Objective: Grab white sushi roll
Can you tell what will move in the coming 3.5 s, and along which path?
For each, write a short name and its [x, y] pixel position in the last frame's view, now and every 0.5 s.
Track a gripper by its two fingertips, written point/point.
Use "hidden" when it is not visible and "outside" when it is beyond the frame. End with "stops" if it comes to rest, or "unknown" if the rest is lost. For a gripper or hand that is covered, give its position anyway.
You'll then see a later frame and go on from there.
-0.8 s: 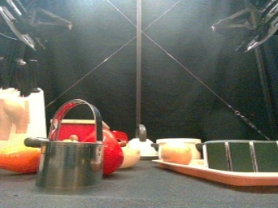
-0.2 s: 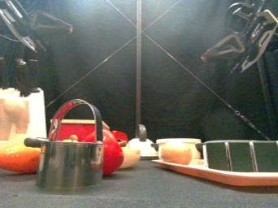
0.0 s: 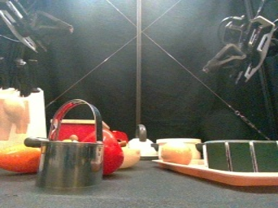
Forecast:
left gripper: [72, 31]/[71, 29] [75, 30]/[73, 28] [73, 39]/[72, 37] [71, 46]/[70, 44] [71, 48]/[70, 45] stops
right gripper: [204, 70]/[206, 72] [221, 96]/[225, 98] [224, 96]/[228, 97] [221, 104]/[226, 104] [218, 118]/[223, 118] [212, 135]/[231, 136] [205, 153]/[242, 154] [205, 154]/[234, 155]

